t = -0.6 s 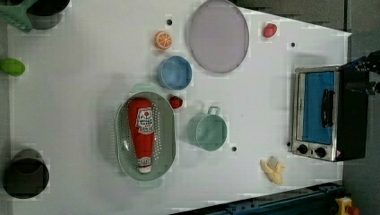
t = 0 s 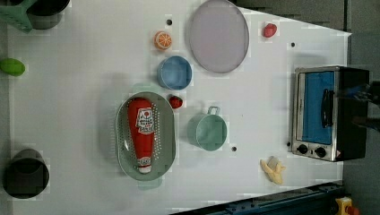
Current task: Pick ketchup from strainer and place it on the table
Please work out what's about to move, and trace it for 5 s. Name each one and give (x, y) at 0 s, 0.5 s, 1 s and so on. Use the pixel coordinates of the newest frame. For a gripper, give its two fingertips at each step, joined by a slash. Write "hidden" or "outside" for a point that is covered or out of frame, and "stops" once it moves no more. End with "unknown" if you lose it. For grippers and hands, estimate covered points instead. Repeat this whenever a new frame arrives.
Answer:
red ketchup bottle: (142, 132) (142, 132) (142, 132) (142, 132) (142, 132) (138, 133) (137, 133) (154, 123) (203, 109) (257, 91) (286, 92)
black robot gripper: (337, 93)/(353, 121) (241, 121)/(263, 133) (165, 146)/(189, 149) (142, 148)/(167, 150) (128, 143)/(154, 145) (123, 139)/(148, 140) (124, 140)/(143, 140) (140, 130)/(159, 132) (186, 112)/(206, 117) (240, 90)/(258, 100) (271, 90)/(286, 103)

